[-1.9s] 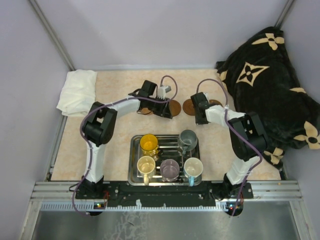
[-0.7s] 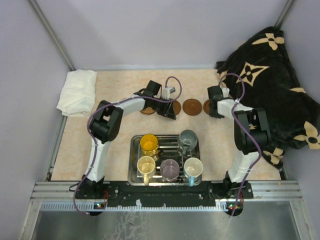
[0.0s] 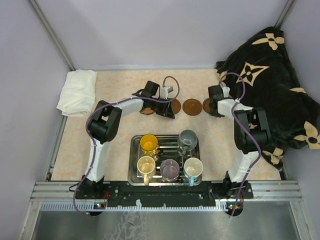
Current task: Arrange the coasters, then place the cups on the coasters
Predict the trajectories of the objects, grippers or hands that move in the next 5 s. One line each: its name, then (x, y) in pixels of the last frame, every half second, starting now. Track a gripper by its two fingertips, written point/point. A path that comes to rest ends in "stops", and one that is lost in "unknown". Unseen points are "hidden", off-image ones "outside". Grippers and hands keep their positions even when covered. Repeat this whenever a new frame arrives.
robot's left gripper: (170, 116)/(174, 118) (164, 107)/(168, 109) (153, 95)/(160, 98) (136, 83)/(148, 86) (131, 88)/(144, 89) (123, 79)/(133, 77) (130, 77)/(138, 76) (132, 90)/(141, 89) (135, 103)/(145, 104) (142, 104)/(152, 105) (138, 104)/(148, 105)
robot's right gripper: (218, 115)/(218, 115) (210, 120)/(210, 120) (203, 103)/(212, 104) (199, 76)/(215, 80) (196, 76)/(209, 77) (198, 73)/(199, 73) (199, 73)/(200, 73) (191, 86)/(193, 86) (194, 120)/(206, 119) (197, 130)/(209, 129) (193, 135)/(201, 133)

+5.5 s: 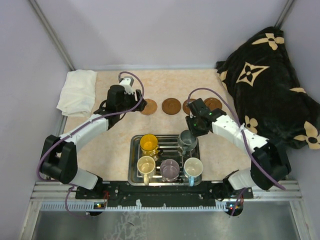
grey-green mug: (187, 141) (188, 141) (188, 141) (184, 133) (196, 110) (212, 92) (213, 95) (215, 99) stops
robot's left gripper: (136, 102)/(147, 103) (134, 101)/(145, 102) (134, 100)/(145, 101) (133, 100)/(144, 100) (132, 99)/(143, 99) (130, 99)/(142, 99) stops
robot's right gripper: (192, 136)/(197, 135) (195, 138)/(197, 137) (195, 136)/(197, 135) (189, 126)/(190, 125) (207, 103)/(209, 103) (222, 86)/(223, 85) (228, 91)/(229, 90) (224, 93)/(225, 92) (223, 96)/(224, 96) stops

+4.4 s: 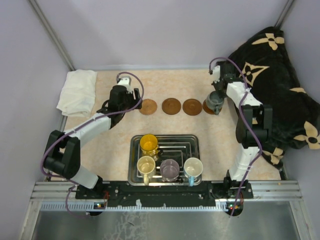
robot's right gripper: (222, 96)/(223, 96) (222, 96)/(223, 95) (222, 96)/(223, 96) (219, 100)/(224, 97) (218, 97)/(225, 94) (219, 85)/(228, 81) (213, 87)/(214, 86) (196, 120)/(199, 118) (193, 137)/(201, 135) (191, 158)/(199, 156) (195, 164)/(203, 163)

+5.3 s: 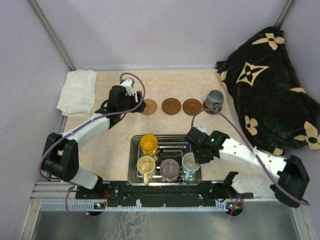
light blue mug with white inside: (191, 164) (191, 127) (197, 92) (195, 86) (195, 93) (196, 98) (196, 101) stops
robot's left gripper: (134, 103)/(146, 104) (134, 102)/(145, 103) (132, 100)/(144, 101) (129, 99)/(141, 99) stops
robot's right gripper: (199, 162)/(200, 162) (197, 134)/(197, 134) (204, 86)/(205, 86) (201, 80)/(202, 80) (200, 90)/(200, 90) (201, 93)/(201, 93) (200, 96)/(201, 96) (199, 96)/(200, 96) (196, 98)/(200, 95) (196, 96)/(203, 90) (195, 94)/(202, 88)

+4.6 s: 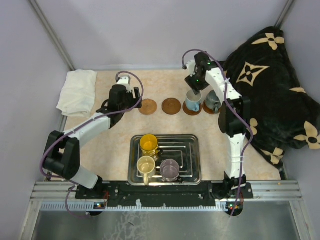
purple mug: (170, 170) (170, 170) (170, 170) (170, 170) (170, 170) (170, 170) (170, 170) (170, 170) (168, 163) (169, 139) (172, 109)
robot's left gripper: (129, 99)/(142, 99) (129, 100)/(141, 100) (128, 99)/(141, 100) (127, 101)/(140, 101) (126, 102)/(139, 102) (126, 106)/(139, 106) (124, 104)/(137, 104) (121, 106)/(134, 106) (120, 107)/(133, 107) (121, 105)/(134, 105) (123, 103)/(136, 103)
robot's right gripper: (196, 94)/(203, 89) (195, 94)/(203, 88) (206, 73)/(207, 73) (182, 90)/(183, 90) (180, 134)/(185, 130) (169, 152)/(174, 147) (172, 160)/(177, 154) (173, 162)/(177, 157) (173, 156)/(173, 156) (177, 132)/(177, 131) (183, 100)/(184, 99)

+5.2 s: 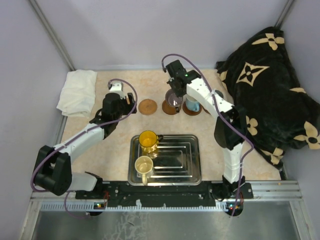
purple mug: (174, 99) (166, 96) (168, 99) (173, 98) (173, 99) (172, 100) (173, 101) (174, 103) (173, 103) stops
robot's right gripper: (181, 94)/(182, 94) (173, 91)/(174, 91) (176, 94)/(176, 94) (180, 93)/(181, 93) (179, 96)/(179, 96) (179, 97)/(179, 96) (180, 99)/(181, 98) (181, 100)/(181, 99) (180, 99)/(181, 98) stops

